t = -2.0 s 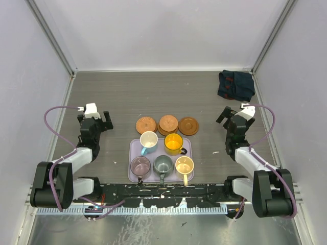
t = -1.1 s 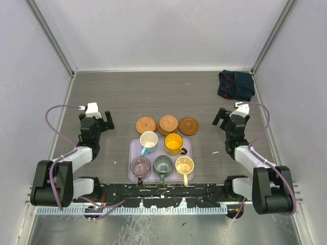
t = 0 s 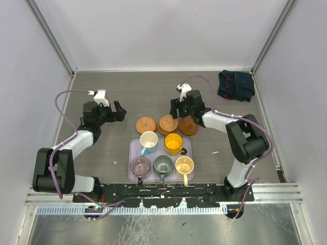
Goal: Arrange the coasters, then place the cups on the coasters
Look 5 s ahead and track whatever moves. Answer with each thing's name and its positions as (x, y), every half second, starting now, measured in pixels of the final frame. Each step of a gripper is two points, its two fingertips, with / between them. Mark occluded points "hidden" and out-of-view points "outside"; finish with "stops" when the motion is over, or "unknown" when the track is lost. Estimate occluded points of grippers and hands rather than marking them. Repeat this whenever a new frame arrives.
light woven coaster: (146, 125) (146, 125) (146, 125) (147, 125) (147, 125) (144, 123) (144, 123) (144, 123) (144, 122) (143, 119) (143, 117)
light woven coaster: (169, 123) (169, 123) (168, 124) (167, 124) (167, 123) (167, 121) (166, 122) (165, 123) (164, 121) (165, 111) (175, 103)
robot's left gripper: (111, 111)/(126, 111) (124, 113)/(131, 114) (130, 118)/(137, 119) (138, 124)/(141, 124) (139, 121)/(139, 121) (138, 116)/(138, 116) (132, 111)/(135, 111) (130, 118)/(142, 119) (133, 124)/(144, 125) (133, 115)/(144, 115) (121, 105)/(132, 102)
robot's right gripper: (171, 113)/(181, 108) (167, 119)/(176, 115) (166, 121)/(174, 118) (166, 122)/(173, 120) (166, 121)/(173, 118) (173, 111)/(173, 111) (176, 108)/(176, 108) (164, 122)/(165, 121) (163, 120)/(164, 119) (162, 110)/(163, 109) (179, 100)/(180, 100)

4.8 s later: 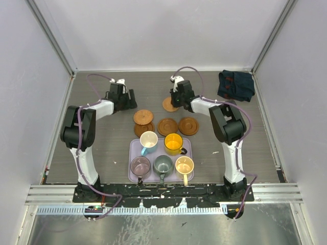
light woven coaster: (143, 117) (143, 117) (143, 116) (142, 115) (133, 110) (129, 109) (129, 108) (129, 106) (127, 105) (122, 102) (122, 100)
light woven coaster: (171, 104) (185, 102) (185, 102) (185, 102) (185, 102) (185, 102) (188, 101) (192, 101) (198, 100) (201, 97) (200, 97)
robot's left gripper: (125, 107)/(136, 105) (121, 110)/(132, 107) (131, 116)/(139, 116) (133, 112)/(137, 112) (124, 107)/(128, 107) (119, 110)/(127, 109) (123, 109)/(130, 108) (124, 105)/(131, 104) (122, 102)/(129, 100) (117, 98)/(124, 95) (118, 95)/(126, 92)
robot's right gripper: (172, 103)/(173, 102) (185, 101)/(187, 100) (190, 99)/(194, 98) (191, 101)/(195, 101) (190, 101)/(193, 100) (185, 100)/(187, 100) (184, 104)/(186, 104) (188, 104)/(189, 104) (199, 102)/(200, 102) (200, 98)/(202, 99) (200, 98)/(202, 99)

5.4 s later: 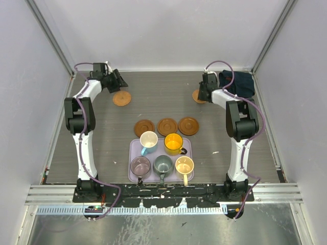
brown wooden coaster: (144, 128) (144, 128) (144, 128) (144, 128) (144, 128) (143, 128) (143, 120) (142, 107) (140, 100) stops
brown wooden coaster: (189, 126) (189, 126) (189, 126) (189, 126) (189, 126) (188, 126) (184, 119) (182, 107) (182, 100) (180, 97) hidden
robot's left gripper: (121, 89)/(127, 85) (122, 86)/(129, 82) (124, 93)/(131, 90) (139, 111)/(146, 111) (142, 122)/(149, 122) (141, 127)/(145, 127) (144, 118)/(148, 118) (139, 103)/(144, 101) (138, 100)/(144, 97) (139, 97)/(146, 94) (141, 95)/(147, 93)
robot's right gripper: (199, 98)/(201, 98) (198, 89)/(201, 89) (194, 101)/(197, 101) (185, 116)/(188, 115) (189, 125)/(191, 125) (187, 127)/(189, 127) (182, 119)/(184, 118) (180, 103)/(182, 103) (180, 97)/(182, 97) (178, 95)/(180, 95) (177, 96)/(179, 95)

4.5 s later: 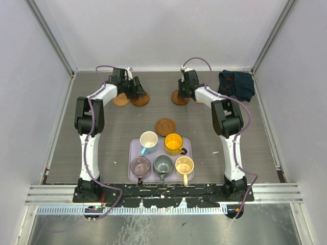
brown wooden coaster: (166, 127) (166, 127) (166, 127) (166, 127) (166, 127) (166, 127) (163, 120) (161, 107) (162, 100) (161, 99) (161, 97)
robot's left gripper: (139, 97)/(146, 94) (141, 95)/(147, 92) (144, 95)/(150, 92) (144, 95)/(151, 92) (141, 100)/(148, 96) (135, 104)/(144, 100) (125, 111)/(135, 107) (123, 112)/(133, 109) (122, 113)/(132, 109) (121, 112)/(132, 108) (119, 105)/(130, 102)
robot's right gripper: (178, 95)/(180, 95) (177, 95)/(179, 95) (170, 97)/(172, 96) (169, 113)/(170, 113) (167, 127)/(168, 126) (166, 130)/(166, 130) (159, 119)/(160, 118) (161, 103)/(162, 103) (161, 97)/(162, 97) (160, 95)/(161, 95) (161, 96)/(165, 95)

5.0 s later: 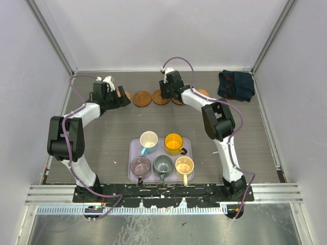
robot's left gripper: (119, 104)/(130, 101) (114, 97)/(129, 95) (115, 91)/(129, 91) (131, 99)/(131, 99) (146, 106)/(146, 106) (146, 108)/(147, 108) (144, 108)/(144, 108) (142, 106)/(143, 106) (142, 107)/(142, 107) (139, 106)/(139, 106) (126, 101)/(127, 101)
robot's right gripper: (161, 95)/(166, 94) (174, 88)/(184, 86) (187, 88)/(197, 86) (190, 90)/(197, 91) (193, 95)/(200, 95) (195, 96)/(202, 96) (196, 96)/(203, 96) (196, 97)/(202, 98) (195, 97)/(202, 97) (202, 91)/(207, 92) (204, 92)/(205, 92)

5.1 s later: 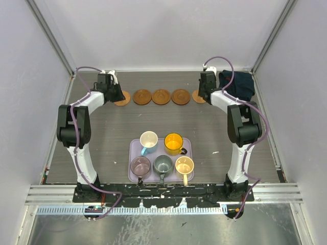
robot's left gripper: (125, 99)/(126, 98) (120, 98)/(121, 98) (119, 98)/(120, 97) (121, 97)/(122, 96) (119, 96)/(120, 95) (116, 95)/(118, 95) (116, 95)/(118, 94) (112, 89)/(116, 88) (107, 93)/(112, 92) (117, 101)/(123, 100) (121, 113)/(129, 113)
robot's right gripper: (204, 92)/(204, 92) (201, 96)/(201, 96) (201, 96)/(201, 96) (201, 96)/(201, 96) (201, 96)/(201, 96) (201, 97)/(201, 97) (201, 98)/(202, 98) (200, 93)/(202, 93) (201, 85)/(212, 87) (206, 94)/(215, 97) (193, 106)/(204, 105)

